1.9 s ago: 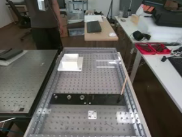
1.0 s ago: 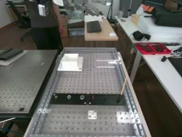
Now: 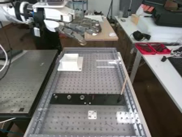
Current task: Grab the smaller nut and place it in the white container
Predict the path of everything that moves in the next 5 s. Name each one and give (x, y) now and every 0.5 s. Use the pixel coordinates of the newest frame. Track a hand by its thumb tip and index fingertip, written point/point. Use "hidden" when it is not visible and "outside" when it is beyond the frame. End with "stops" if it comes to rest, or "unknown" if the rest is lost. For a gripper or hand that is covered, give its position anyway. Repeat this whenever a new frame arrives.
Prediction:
five-fingered robot hand: (84, 44)/(96, 34) (73, 65)/(84, 55) (62, 86)/(73, 77) (58, 97)/(68, 88) (61, 104)/(70, 94) (63, 108)/(73, 99) (65, 109)/(74, 100) (66, 110)/(75, 101) (66, 110)/(75, 102) stops
human hand in black glove on the left: outside outside (29, 21)/(33, 19) (30, 24)/(33, 21) (31, 28)/(34, 25) (32, 30)/(35, 28) (32, 31)/(36, 29) stops

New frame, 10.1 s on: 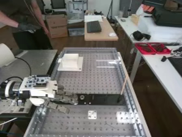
five-fingered robot hand: (69, 112)/(77, 103) (71, 107)/(79, 97) (80, 79)/(86, 71) (87, 59)/(90, 52) (87, 52)/(89, 46) (88, 52)/(89, 46) (89, 54)/(91, 48) (93, 54)/(98, 47) (97, 48)/(109, 37) (99, 43)/(115, 28) (102, 39)/(118, 25)
human hand in black glove on the left: (33, 33)/(37, 30) (34, 28)/(37, 25) (42, 18)/(46, 15) (48, 15)/(53, 12) (50, 15)/(55, 13) (51, 15)/(55, 13) (50, 13)/(55, 10) (45, 7)/(51, 4) outside outside outside
bare human hand on the right: (47, 34)/(49, 38) (47, 34)/(49, 38) (47, 34)/(49, 38) (47, 34)/(50, 38) outside outside outside (69, 30)/(68, 33) outside outside outside

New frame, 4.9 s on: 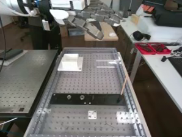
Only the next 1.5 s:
five-fingered robot hand: (102, 39)/(118, 24) (102, 40)/(118, 25) (101, 38)/(117, 24) (97, 41)/(113, 27)

